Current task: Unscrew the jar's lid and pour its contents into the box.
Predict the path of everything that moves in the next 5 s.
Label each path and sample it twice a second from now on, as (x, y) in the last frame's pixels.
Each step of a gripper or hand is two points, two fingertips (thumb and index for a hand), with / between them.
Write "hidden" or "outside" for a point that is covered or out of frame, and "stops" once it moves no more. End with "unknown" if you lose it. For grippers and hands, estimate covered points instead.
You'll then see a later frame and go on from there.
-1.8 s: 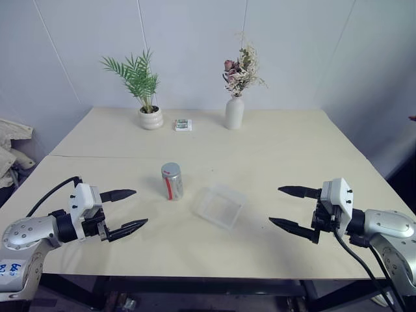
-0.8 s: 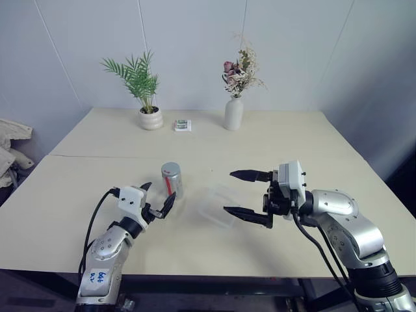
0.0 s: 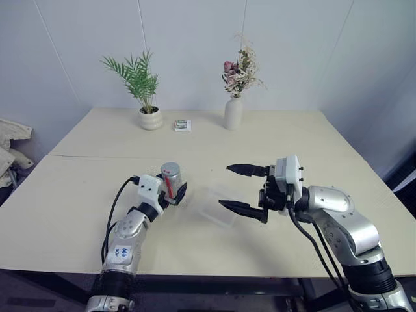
silver jar with red stripe: (172, 183) (174, 182) (183, 190) (199, 197) (206, 199) (206, 198) (207, 201) (209, 207) (210, 212) (214, 215) (211, 212)
gray lid with red mark: (170, 170) (172, 170) (181, 176) (197, 182) (205, 184) (206, 183) (207, 186) (209, 192) (211, 198) (215, 201) (211, 197)
left gripper: (164, 173)/(187, 182) (167, 173)/(183, 179) (180, 179)/(191, 190) (193, 184)/(205, 200) (199, 186)/(211, 203) (199, 185)/(212, 202) (202, 188)/(214, 206) (207, 192)/(216, 212) (212, 197)/(218, 219) (215, 200)/(220, 223) (212, 198)/(217, 219)
right gripper: (226, 168)/(218, 201) (226, 166)/(217, 199) (217, 158)/(204, 189) (204, 161)/(187, 187) (201, 165)/(183, 189) (202, 169)/(187, 188) (200, 175)/(191, 193) (197, 182)/(196, 204) (196, 188)/(200, 213) (193, 186)/(196, 217) (192, 180)/(193, 214)

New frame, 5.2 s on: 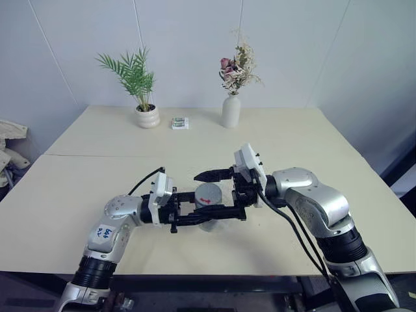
gray lid with red mark: (208, 195) (207, 192) (206, 190) stops
left gripper: (209, 196)/(215, 216) (208, 193)/(215, 213) (207, 192)/(214, 210) stops
right gripper: (194, 178)/(193, 211) (199, 174)/(197, 205) (206, 171)/(203, 201) (209, 169)/(204, 198) (203, 170)/(198, 200) (194, 170)/(186, 200) (197, 171)/(190, 200) (207, 172)/(201, 201) (216, 169)/(209, 197) (222, 175)/(218, 201) (214, 176)/(210, 204)

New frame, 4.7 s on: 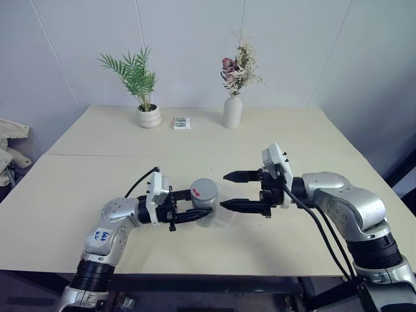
silver jar with red stripe: (205, 205) (205, 205) (205, 205) (205, 205) (203, 203) (199, 200) (194, 191) (195, 187) (193, 186) (193, 184) (199, 175)
gray lid with red mark: (204, 190) (204, 190) (204, 190) (204, 189) (219, 169) (267, 164) (301, 196) (296, 207) (294, 210) (296, 211) (298, 212)
left gripper: (205, 192)/(213, 210) (205, 192)/(213, 210) (205, 192)/(213, 210) (205, 192)/(213, 209) (203, 191)/(211, 208) (199, 190)/(207, 206) (194, 181)/(202, 197) (194, 178)/(203, 193) (193, 177)/(201, 192) (194, 175)/(202, 189) (202, 166)/(207, 181)
right gripper: (223, 177)/(220, 203) (208, 175)/(204, 204) (195, 174)/(191, 203) (194, 177)/(191, 198) (210, 158)/(205, 175) (261, 155)/(252, 166) (299, 187)/(286, 195) (297, 192)/(281, 200) (293, 177)/(278, 196) (291, 169)/(282, 200) (294, 173)/(284, 205)

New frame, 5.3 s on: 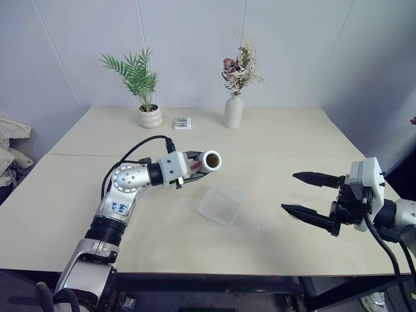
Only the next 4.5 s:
silver jar with red stripe: (202, 164) (227, 148) (238, 168) (214, 157) (165, 160) (116, 163) (99, 173) (98, 177) (95, 179) (91, 181)
gray lid with red mark: (298, 212) (299, 212) (298, 210) (297, 210) (295, 209) (293, 208) (292, 207) (292, 207) (292, 207) (288, 207)
small dark brown pellet: hidden hidden (220, 214) (218, 216) (216, 215) (215, 214) (214, 214) (213, 214) stops
left gripper: (208, 154)/(211, 171) (234, 154)/(238, 148) (243, 168)/(247, 172) (219, 158)/(224, 155) (165, 158)/(174, 157) (111, 158)/(124, 159) (90, 165)/(108, 168) (86, 171)/(108, 174) (72, 178)/(100, 179) (110, 183)/(127, 205)
right gripper: (292, 175)/(281, 205) (287, 176)/(275, 204) (279, 170)/(266, 195) (276, 168)/(262, 193) (259, 163)/(249, 192) (243, 159)/(235, 190) (236, 157)/(230, 189) (236, 158)/(230, 190) (236, 158)/(229, 190) (253, 172)/(249, 206)
human hand: (415, 113)/(410, 121) outside (415, 110)/(410, 118) (414, 109)/(408, 118) (408, 110)/(402, 119) (402, 110)/(396, 119) (398, 110)/(392, 119) (397, 109)/(391, 118) (398, 109)/(392, 117) (394, 107)/(388, 116)

